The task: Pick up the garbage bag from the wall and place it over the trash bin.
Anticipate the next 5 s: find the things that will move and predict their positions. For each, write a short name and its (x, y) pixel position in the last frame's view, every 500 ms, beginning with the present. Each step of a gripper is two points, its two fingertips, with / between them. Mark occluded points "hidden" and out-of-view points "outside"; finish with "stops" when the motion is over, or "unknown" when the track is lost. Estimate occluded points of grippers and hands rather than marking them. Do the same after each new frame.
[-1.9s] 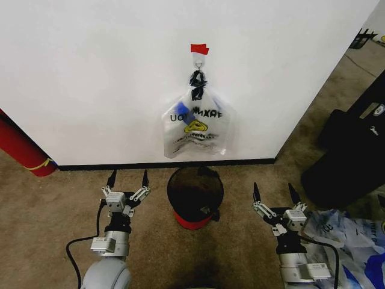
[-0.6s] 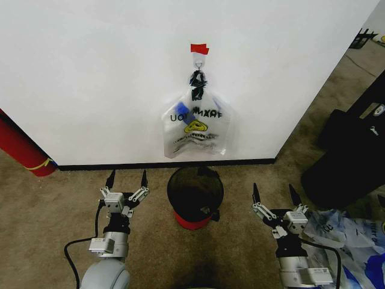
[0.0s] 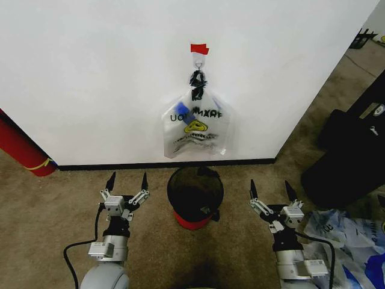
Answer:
robot's left gripper: (115, 174)/(144, 174) (112, 175)/(141, 174) (111, 177)/(140, 176) (109, 178)/(138, 177) (104, 180)/(134, 179) (101, 183)/(131, 181) (98, 183)/(128, 181) (100, 185)/(130, 183) stops
robot's right gripper: (282, 181)/(253, 181) (273, 178)/(245, 179) (257, 160)/(233, 161) (230, 135)/(210, 135) (210, 112)/(192, 110) (203, 97)/(185, 95) (195, 92)/(184, 91) (195, 92)/(194, 92) (199, 92)/(199, 92) (199, 100)/(198, 100) (200, 100)/(200, 100)

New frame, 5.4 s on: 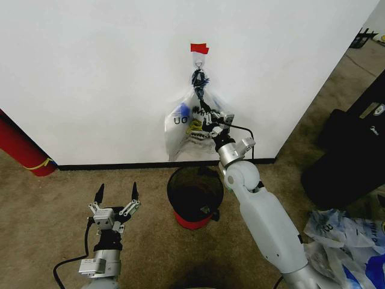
robot's right gripper: (202, 102)/(202, 102) (202, 126)/(202, 126) (213, 156)/(213, 156) (217, 142)/(215, 142) (209, 103)/(196, 101) (203, 90)/(188, 88) (200, 88)/(198, 88) (202, 96)/(202, 96) (203, 113)/(203, 113) (202, 127)/(202, 127) (207, 138)/(207, 138)

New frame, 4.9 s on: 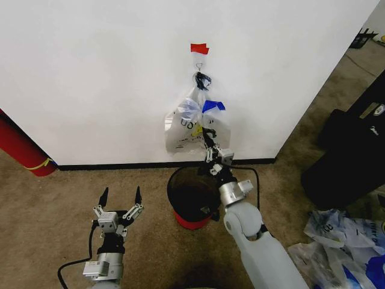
translucent garbage bag with blue tape: (199, 123) (210, 131) (216, 141) (189, 133) (192, 128) (194, 127) (194, 127) (194, 127) (194, 127) (200, 129) (208, 129)
robot's left gripper: (108, 189)/(137, 187) (110, 187)/(139, 186) (111, 186)/(140, 186) (111, 187)/(140, 186) (111, 186)/(140, 185) (111, 187)/(139, 186) (111, 187)/(139, 186) (110, 188)/(138, 187) (110, 188)/(138, 186) (110, 183)/(138, 182) (135, 143)/(163, 148)
robot's right gripper: (205, 135)/(205, 135) (217, 155)/(217, 155) (233, 178)/(233, 179) (234, 201)/(234, 201) (235, 192)/(235, 192) (236, 162)/(229, 165) (218, 139)/(203, 153) (210, 132)/(201, 141) (205, 136)/(205, 136) (218, 130)/(218, 130) (230, 130)/(230, 130)

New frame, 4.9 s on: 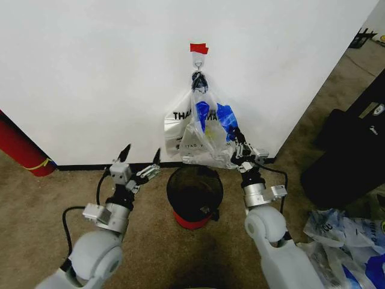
translucent garbage bag with blue tape: (209, 130) (206, 128) (208, 127) (210, 126) (211, 126) (211, 126) (211, 127) (209, 131) (208, 136) (216, 137) (214, 148)
robot's left gripper: (131, 146)/(159, 149) (167, 129)/(194, 137) (183, 115)/(207, 129) (203, 112)/(223, 126) (200, 116)/(216, 126) (197, 118)/(202, 122) (192, 116)/(192, 116) (167, 129)/(167, 129) (161, 133)/(162, 133) (171, 119)/(171, 119) (170, 127)/(170, 127)
robot's right gripper: (236, 130)/(236, 130) (223, 129)/(223, 129) (233, 131)/(233, 131) (239, 130)/(239, 130) (241, 131)/(241, 131) (240, 131)/(240, 131) (244, 132)/(243, 132) (247, 142)/(247, 142) (249, 152)/(249, 151) (270, 138)/(270, 138) (269, 142)/(269, 142)

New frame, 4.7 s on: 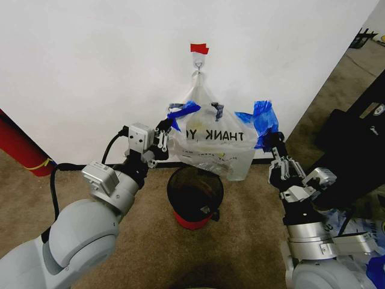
translucent garbage bag with blue tape: (218, 138) (211, 154) (198, 173) (195, 184) (200, 193) (199, 197) (199, 200) (199, 205) (200, 205) (203, 206) (202, 208)
robot's left gripper: (171, 117)/(171, 117) (169, 132)/(169, 132) (164, 161)/(164, 161) (160, 182)/(160, 182) (167, 197)/(167, 197) (166, 208)/(166, 208) (167, 214)/(167, 214) (167, 215)/(167, 215) (168, 212)/(168, 212) (159, 210)/(171, 214) (147, 204)/(172, 210)
robot's right gripper: (275, 137)/(275, 137) (261, 149)/(261, 149) (238, 165)/(237, 165) (235, 182)/(234, 182) (238, 195)/(238, 195) (240, 209)/(240, 209) (237, 206)/(237, 206) (234, 214)/(233, 214) (236, 210)/(236, 210) (245, 210)/(240, 209) (261, 209)/(242, 208)

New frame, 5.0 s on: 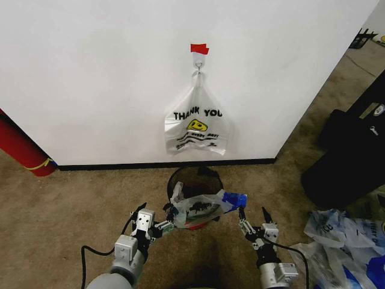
translucent garbage bag with blue tape: (202, 208) (200, 210) (200, 210) (200, 210) (205, 208) (210, 207) (212, 201) (209, 192) (205, 193) (204, 197) (204, 197)
black and red trash bin: (195, 197) (195, 197) (195, 197) (195, 197) (197, 197) (198, 196) (196, 192) (191, 188) (186, 194) (185, 199) (186, 199)
robot's left gripper: (147, 204)/(172, 210) (149, 176)/(175, 180) (167, 165)/(187, 174) (177, 164)/(192, 176) (186, 168)/(195, 176) (189, 169)/(191, 170) (186, 168)/(186, 168) (167, 168)/(168, 168) (163, 177)/(164, 177) (164, 186)/(164, 186) (158, 183)/(167, 182)
robot's right gripper: (261, 209)/(242, 208) (285, 200)/(257, 199) (306, 204)/(276, 201) (315, 207)/(284, 204) (310, 212)/(280, 209) (304, 210)/(274, 208) (302, 210)/(273, 207) (298, 206)/(271, 201) (296, 202)/(269, 197) (294, 204)/(267, 199) (291, 203)/(265, 199)

